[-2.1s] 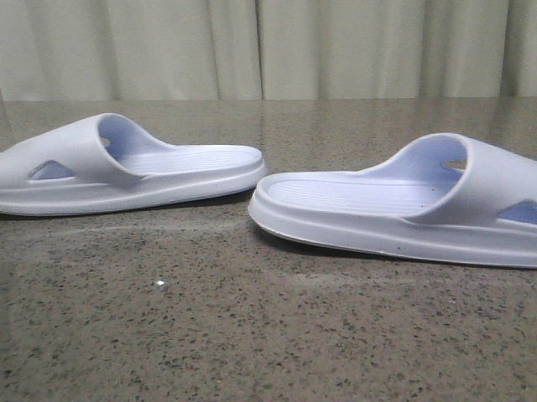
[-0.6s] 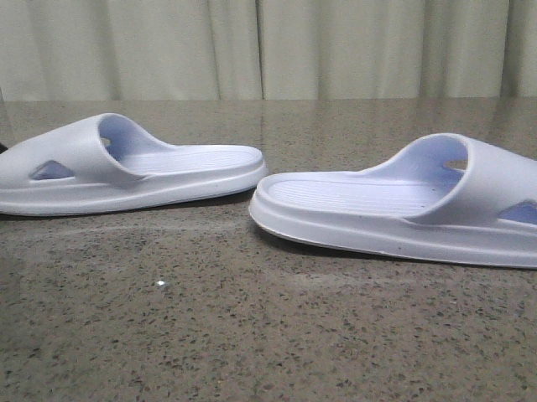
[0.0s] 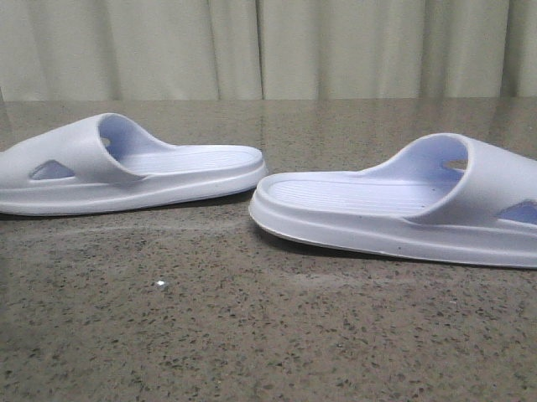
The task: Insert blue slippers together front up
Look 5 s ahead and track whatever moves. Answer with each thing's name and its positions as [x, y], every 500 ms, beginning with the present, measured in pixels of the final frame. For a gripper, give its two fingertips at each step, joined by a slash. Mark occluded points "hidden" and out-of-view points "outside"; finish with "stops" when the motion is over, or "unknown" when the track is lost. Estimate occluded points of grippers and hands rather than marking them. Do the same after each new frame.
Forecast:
pale blue slipper: [119, 171] [123, 169] [131, 132] [143, 51] [157, 10] [159, 10] [163, 9] [165, 8] stops
pale blue slipper: [421, 208] [421, 208] [423, 208] [426, 209] [426, 209] [426, 209] [425, 209] [421, 208] [419, 205] [421, 187] hidden

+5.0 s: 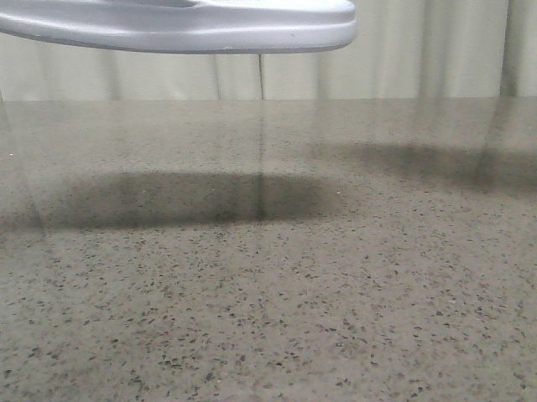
pale blue slipper: [166, 5] [169, 9] [214, 0] [241, 0] [251, 1] [239, 7] [223, 10] [239, 0] [240, 0] [214, 69] [205, 130]
pale blue slipper: hidden [411, 0] [436, 0] hidden hidden [397, 0] [376, 0] [390, 0] hidden hidden [355, 95]

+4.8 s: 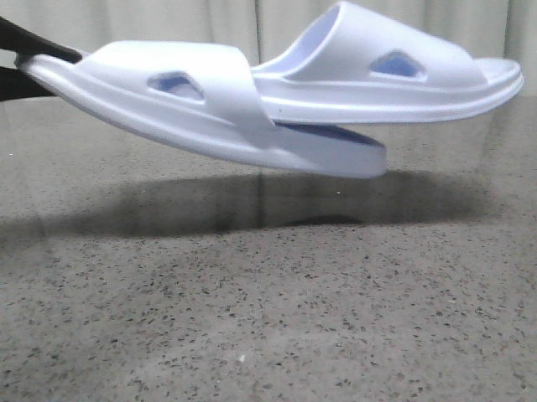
pale blue slipper: [198, 111] [216, 159] [214, 183] stops
pale blue slipper: [357, 76] [352, 124] [346, 136] stops
left gripper: [81, 58]/[67, 88] [104, 125]/[88, 151] [109, 117]/[76, 194] [90, 111]/[40, 185] [72, 89]/[17, 148] outside outside outside outside outside outside

